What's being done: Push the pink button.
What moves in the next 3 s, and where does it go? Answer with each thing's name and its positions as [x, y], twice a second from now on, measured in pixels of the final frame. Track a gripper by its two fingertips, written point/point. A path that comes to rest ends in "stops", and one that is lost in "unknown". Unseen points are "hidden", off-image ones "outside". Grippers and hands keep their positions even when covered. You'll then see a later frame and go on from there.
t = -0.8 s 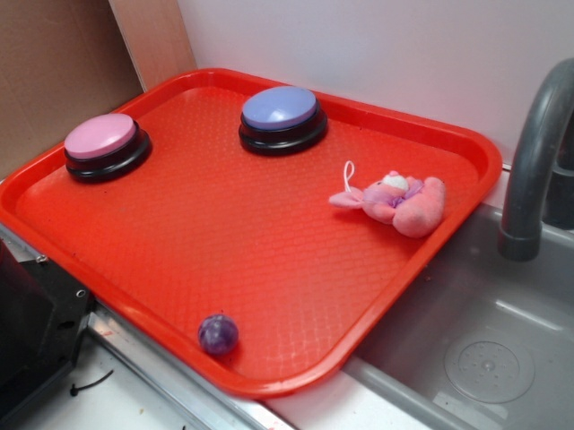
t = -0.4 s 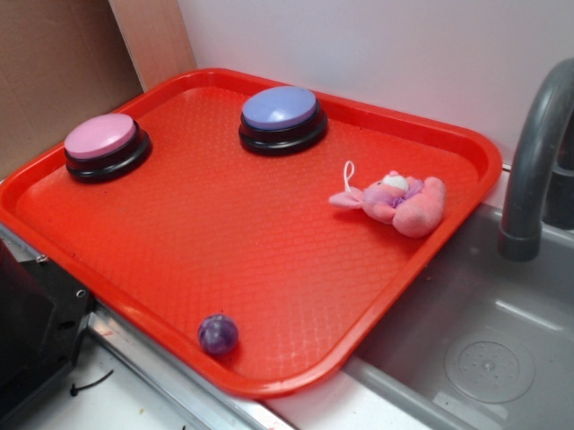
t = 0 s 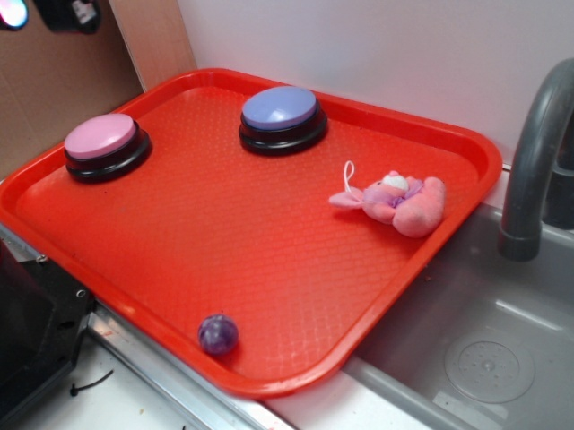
robot's right gripper: [11, 33]/[73, 37] [28, 68]/[94, 68] [51, 106]/[112, 108] [65, 125]/[124, 128] [67, 131]/[126, 133] [64, 135]/[124, 137] [54, 104]/[114, 102]

